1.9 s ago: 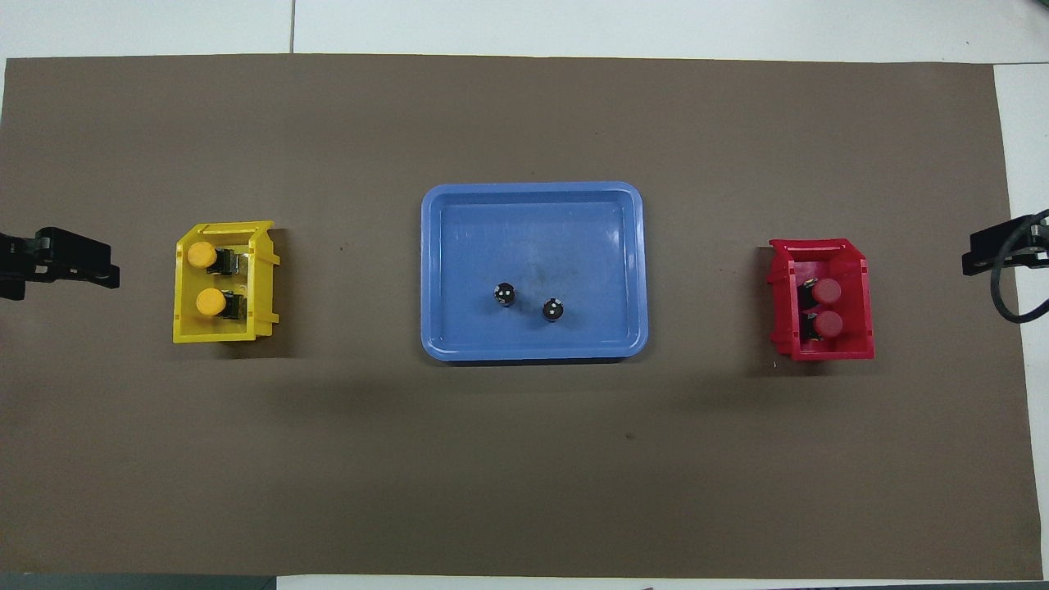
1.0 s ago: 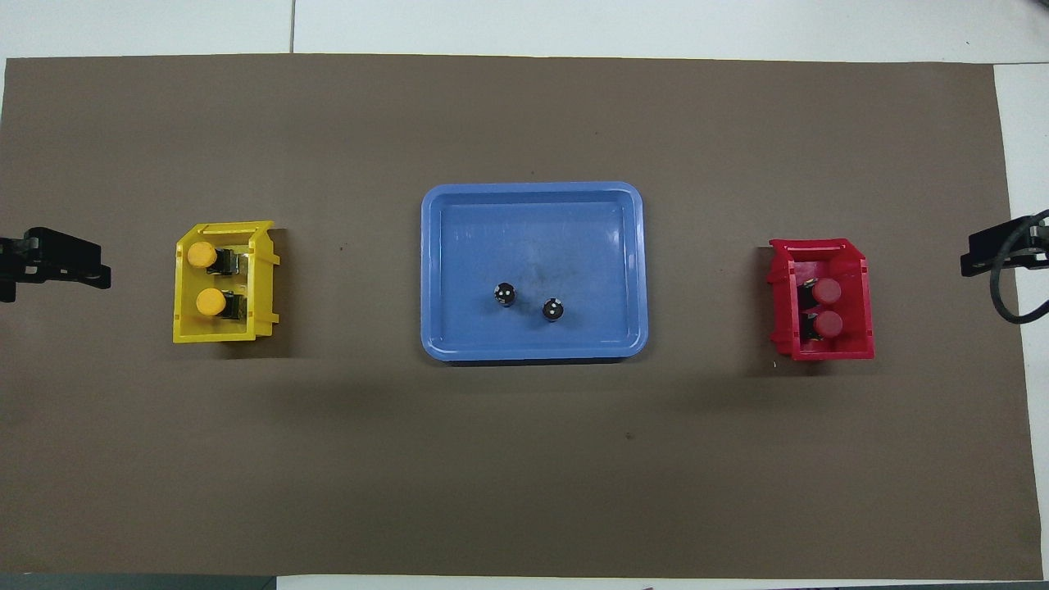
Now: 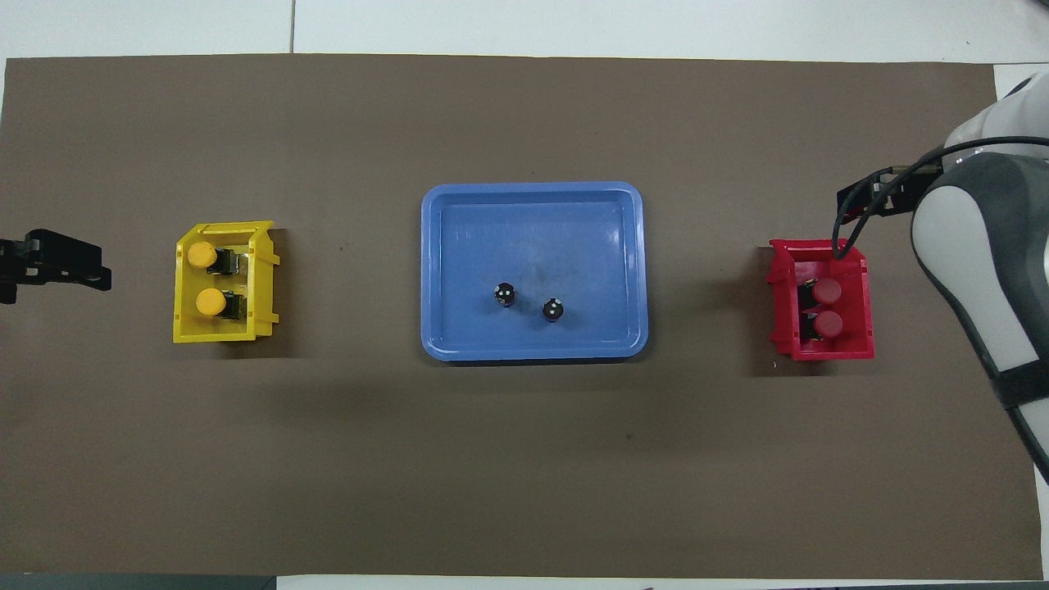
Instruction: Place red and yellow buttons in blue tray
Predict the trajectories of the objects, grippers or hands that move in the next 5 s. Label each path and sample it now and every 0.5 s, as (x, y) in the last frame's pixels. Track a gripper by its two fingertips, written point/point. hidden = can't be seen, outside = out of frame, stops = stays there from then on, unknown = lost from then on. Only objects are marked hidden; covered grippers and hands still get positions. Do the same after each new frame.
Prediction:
red push button: (821, 292) (821, 292) (821, 292) (821, 292) (821, 292) (823, 289) (839, 271) (810, 207) hidden hidden hidden
robot's left gripper: (98, 279)/(8, 293) (97, 279)/(7, 293) (96, 279)/(6, 293) (96, 279)/(6, 293) (96, 279)/(6, 293) (96, 279)/(6, 293) (96, 279)/(6, 293) (96, 279)/(6, 294) (135, 272)/(51, 287) (245, 297)/(179, 308) (249, 274)/(201, 283)
robot's right gripper: (903, 220)/(834, 219) (867, 254)/(812, 256) (852, 275)/(807, 278) (846, 282)/(803, 286) (843, 284)/(806, 287) (837, 286)/(809, 289) (853, 271)/(825, 275) (830, 209)/(797, 213) (631, 201)/(601, 200) (579, 194)/(552, 189) (572, 207)/(546, 202)

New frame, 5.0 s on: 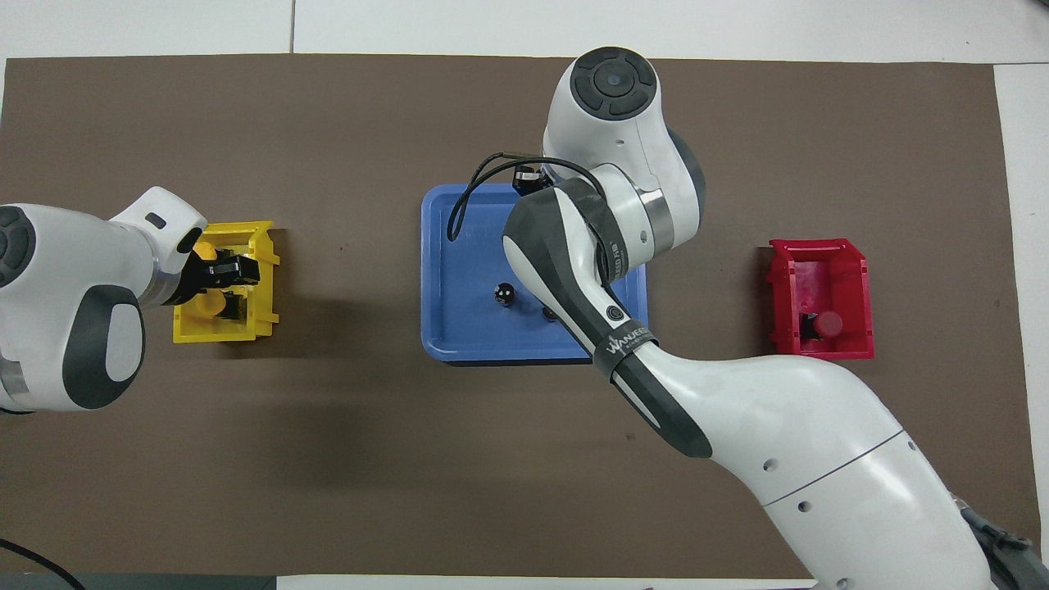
yellow push button: (218, 303) (218, 303) (218, 303) (218, 303) (218, 303) (218, 303) (204, 302) (219, 253) (351, 236) (484, 225) (491, 228)
robot's left gripper: (249, 274)/(201, 283) (223, 270)/(176, 278) (218, 281)/(172, 290) (224, 285)/(178, 295) (231, 288)/(186, 296) (226, 291)/(197, 296) (213, 290)/(185, 296) (238, 227)/(206, 236) (455, 214)/(428, 221) (492, 207)/(467, 214) (501, 213)/(475, 220)
robot's right gripper: (572, 207)/(546, 203) (572, 224)/(545, 220) (569, 226)/(543, 222) (594, 211)/(535, 201) (792, 174)/(723, 177) (850, 259)/(794, 263) (858, 298)/(811, 301) (849, 309)/(810, 312) (847, 311)/(809, 317) (843, 316)/(807, 322) (836, 320)/(811, 325)

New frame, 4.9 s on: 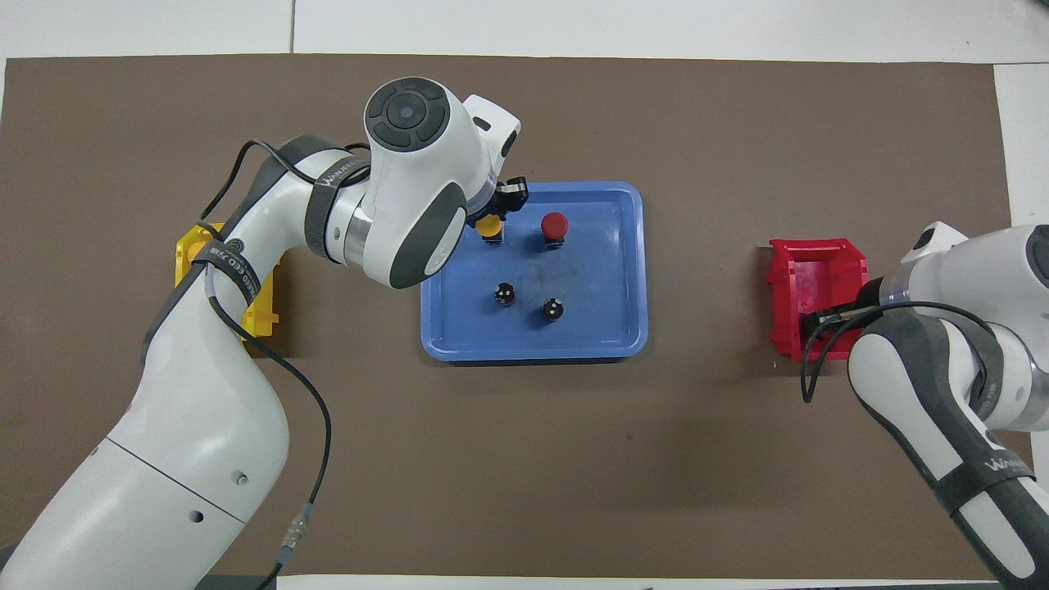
red push button: (823, 325) (831, 309) (819, 252) (685, 213) hidden hidden hidden hidden hidden (608, 226) (608, 226)
robot's left gripper: (499, 213)/(474, 219) (515, 216)/(460, 228) (403, 194)/(333, 209) (164, 225)/(87, 235) (213, 229)/(150, 239) (219, 238)/(174, 251) (213, 232)/(184, 271) (196, 236)/(173, 280) (209, 232)/(191, 277) (211, 235)/(197, 271) (208, 235)/(195, 265)
robot's right gripper: (837, 320)/(810, 325) (844, 309)/(818, 314) (849, 249)/(819, 253) (711, 219)/(680, 221) (635, 207)/(607, 211) (627, 209)/(601, 215) (623, 220)/(598, 227) (635, 214)/(589, 226) (696, 190)/(633, 203) (896, 184)/(815, 186) outside/(958, 253)

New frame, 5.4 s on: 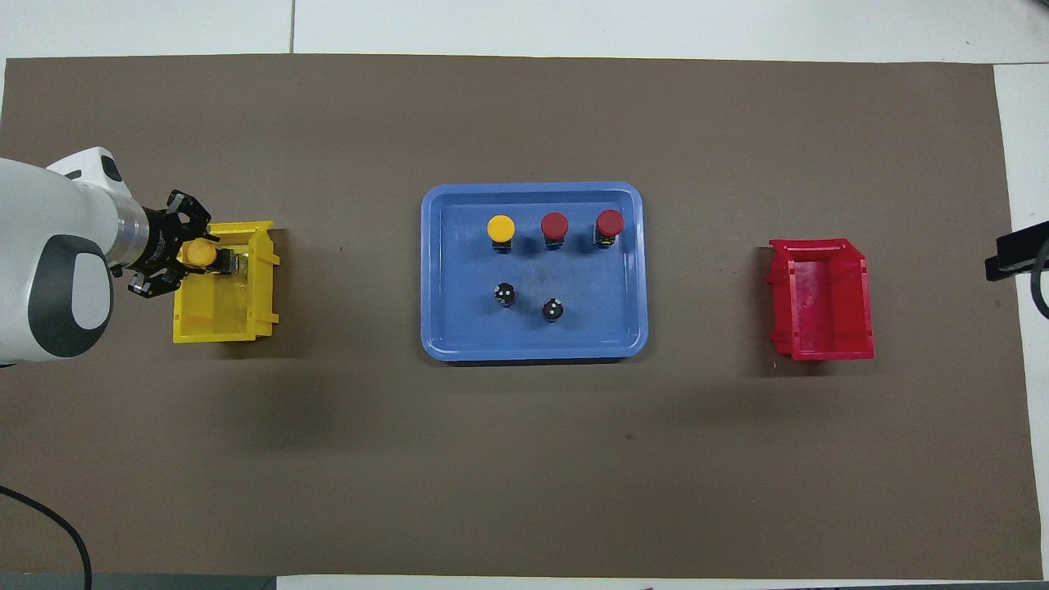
yellow push button: (211, 257) (208, 257) (250, 233) (307, 200) (401, 198) (443, 212) (460, 226) (464, 236) stops
robot's left gripper: (208, 235)/(195, 266) (207, 237)/(194, 267) (209, 242)/(196, 266) (291, 177)/(268, 201) (420, 187)/(391, 195) (456, 204)/(428, 206) (468, 215)/(442, 217) (473, 226)/(447, 228) (471, 229)/(445, 232) (476, 227)/(441, 230) (460, 203)/(399, 213)
robot's right gripper: outside/(996, 269) outside/(991, 262) outside/(969, 262) outside/(970, 266) outside/(958, 266) stops

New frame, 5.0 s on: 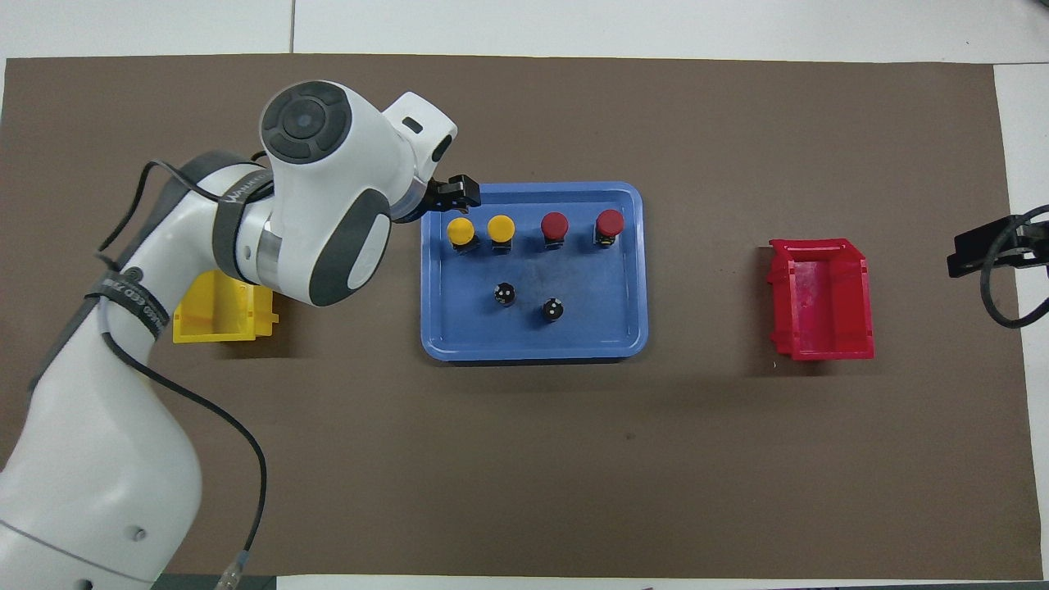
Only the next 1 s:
robot's left gripper: (457, 203)/(396, 212) (266, 234)/(183, 243) (138, 283)/(56, 296)

